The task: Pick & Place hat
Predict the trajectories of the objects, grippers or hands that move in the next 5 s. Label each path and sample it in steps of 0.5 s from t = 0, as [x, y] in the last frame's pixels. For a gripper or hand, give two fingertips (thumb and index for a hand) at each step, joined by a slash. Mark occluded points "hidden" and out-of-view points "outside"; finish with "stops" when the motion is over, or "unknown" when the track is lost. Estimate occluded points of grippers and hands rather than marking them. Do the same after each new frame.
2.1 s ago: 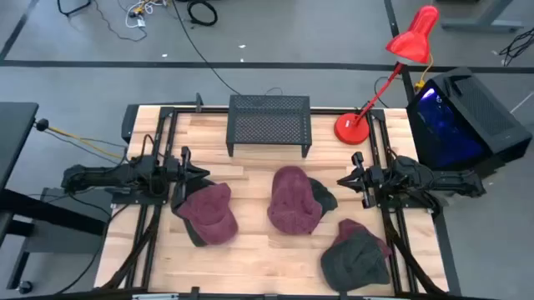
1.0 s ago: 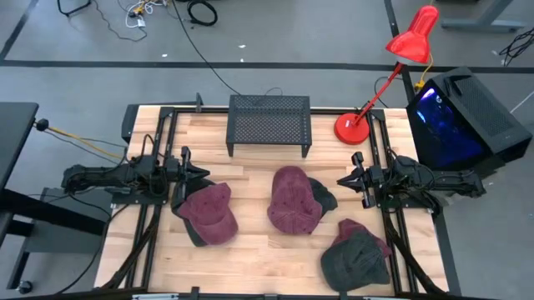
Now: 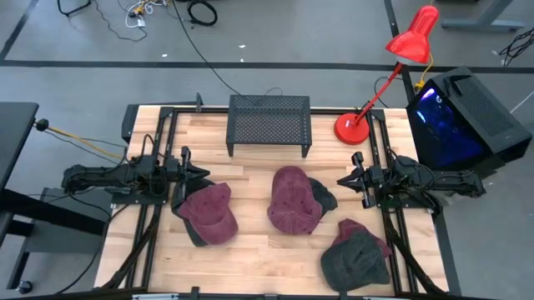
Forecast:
robot's right gripper: [337, 184]/[337, 182] [337, 184]/[337, 182] [337, 184]/[337, 182] [337, 184]/[337, 182] [337, 184]/[337, 182] [337, 184]/[337, 182] [337, 184]/[337, 182] [341, 180]/[341, 178] [347, 159]/[346, 158] [355, 152]/[354, 152] [360, 143]/[360, 142]

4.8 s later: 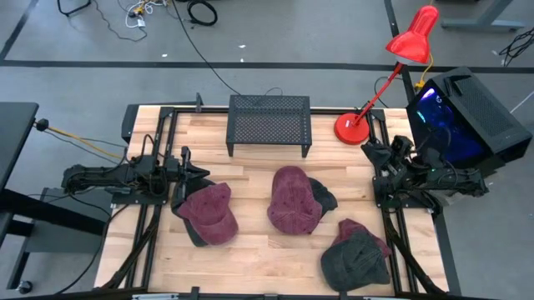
robot's right gripper: [361, 146]/[361, 146] [353, 142]/[353, 142] [345, 132]/[345, 132] [323, 133]/[323, 132] [305, 148]/[305, 147] [307, 160]/[307, 159] [312, 168]/[312, 167] [310, 165]/[310, 165] [310, 174]/[311, 173] stops

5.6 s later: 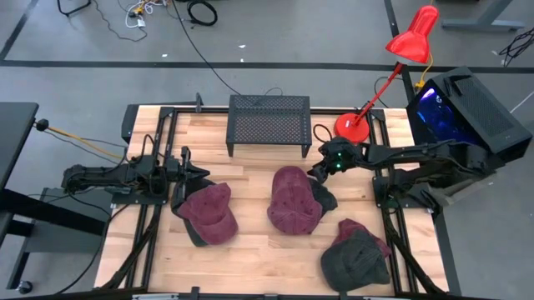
robot's right gripper: [306, 173]/[312, 167] [305, 172]/[311, 167] [313, 188]/[316, 180] [306, 190]/[304, 177] [305, 211]/[301, 198] [296, 221]/[294, 207] [284, 219]/[282, 205] [289, 225]/[287, 210] [290, 227]/[288, 213] [293, 220]/[292, 206] [296, 220]/[295, 206]

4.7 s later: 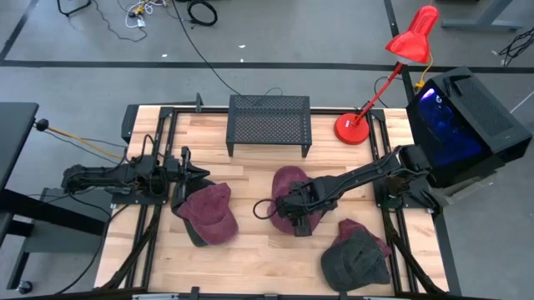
maroon baseball cap: [294, 202] [294, 202] [294, 202] [294, 202] [294, 202] [291, 202] [286, 205] [281, 204] [279, 191] [277, 159] [275, 133]
dark grey baseball cap: [306, 202] [306, 202] [306, 202] [306, 202] [306, 202] [306, 204] [302, 212] [300, 217] stops
robot's right gripper: [293, 221]/[291, 207] [296, 220]/[295, 206] [295, 222]/[293, 208] [295, 218]/[294, 210] [295, 215]/[294, 213] [287, 214]/[287, 213] [285, 205]/[285, 204] [279, 184]/[279, 183] [277, 167]/[276, 166] [276, 139]/[276, 138] [274, 104]/[274, 103]

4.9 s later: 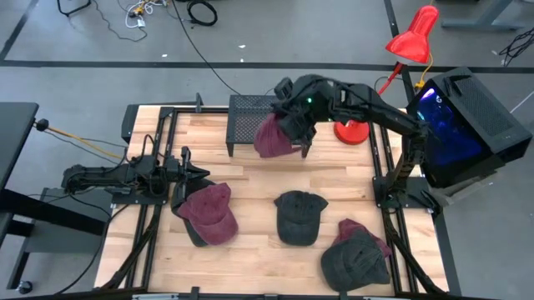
maroon baseball cap: [276, 136] [271, 126] [266, 116] [264, 107] [260, 106] [251, 109] [251, 108] [236, 112] [237, 110] [237, 112] [235, 117]
human hand: outside outside [294, 290]/[295, 282] [296, 287]/[299, 279] [291, 289]/[293, 282] [276, 296]/[274, 288] [261, 289]/[260, 281] [250, 283]/[249, 275] [247, 280]/[246, 272] [248, 278]/[248, 271] [255, 274]/[255, 268]
robot's right gripper: [274, 112]/[274, 111] [272, 94]/[271, 93] [267, 91]/[267, 90] [272, 92]/[271, 91] [271, 83]/[271, 83] [257, 84]/[256, 83] [244, 84]/[244, 83] [237, 88]/[237, 87] [234, 81]/[234, 81] [233, 90]/[233, 89] [241, 97]/[240, 96]

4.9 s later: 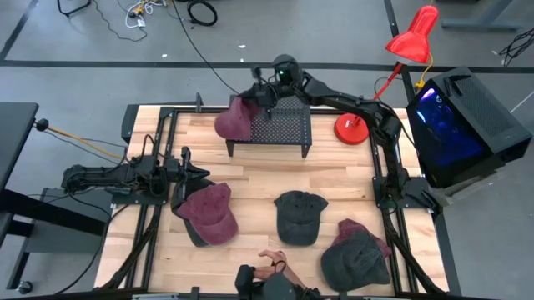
maroon baseball cap: [237, 119] [229, 109] [233, 111] [237, 113] [241, 115] stops
human hand: [255, 275]/[255, 268] [259, 271]/[259, 265] [271, 272]/[273, 266] [275, 275]/[276, 268] [280, 278]/[280, 271] [283, 279]/[283, 272] [285, 279]/[286, 268] [286, 279]/[290, 264] [288, 279]/[292, 263] stops
robot's right gripper: [239, 99]/[239, 98] [243, 97]/[243, 97] [254, 99]/[254, 99] [259, 104]/[259, 104] [264, 104]/[263, 103] [265, 108]/[265, 107] [267, 107]/[264, 101] [267, 109]/[263, 99] [269, 111]/[265, 99] stops

